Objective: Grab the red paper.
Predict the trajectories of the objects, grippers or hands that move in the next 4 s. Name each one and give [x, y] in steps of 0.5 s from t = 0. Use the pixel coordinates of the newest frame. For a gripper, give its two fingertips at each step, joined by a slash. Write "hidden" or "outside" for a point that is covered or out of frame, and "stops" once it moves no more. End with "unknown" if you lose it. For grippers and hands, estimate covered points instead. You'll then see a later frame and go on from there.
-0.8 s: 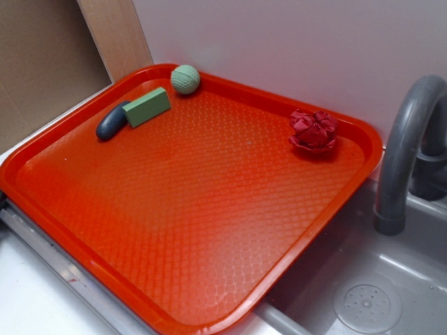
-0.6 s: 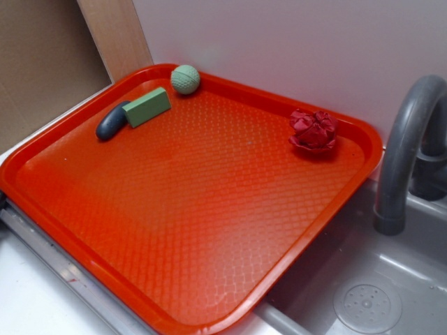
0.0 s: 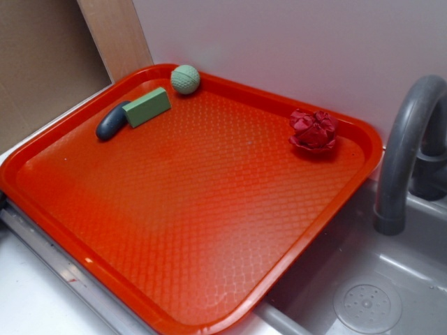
crumpled red paper: [314, 131] [314, 131] [314, 131] [314, 131] [314, 131] [314, 132] [295, 126] [243, 101] [160, 65]
robot's right gripper: outside [33, 31]/[72, 30] [157, 48]/[201, 49] [233, 74]/[280, 80] [280, 100]/[330, 109] [294, 125]/[343, 141] [300, 129]/[341, 142] [267, 115]/[307, 120] [151, 60]/[186, 58]

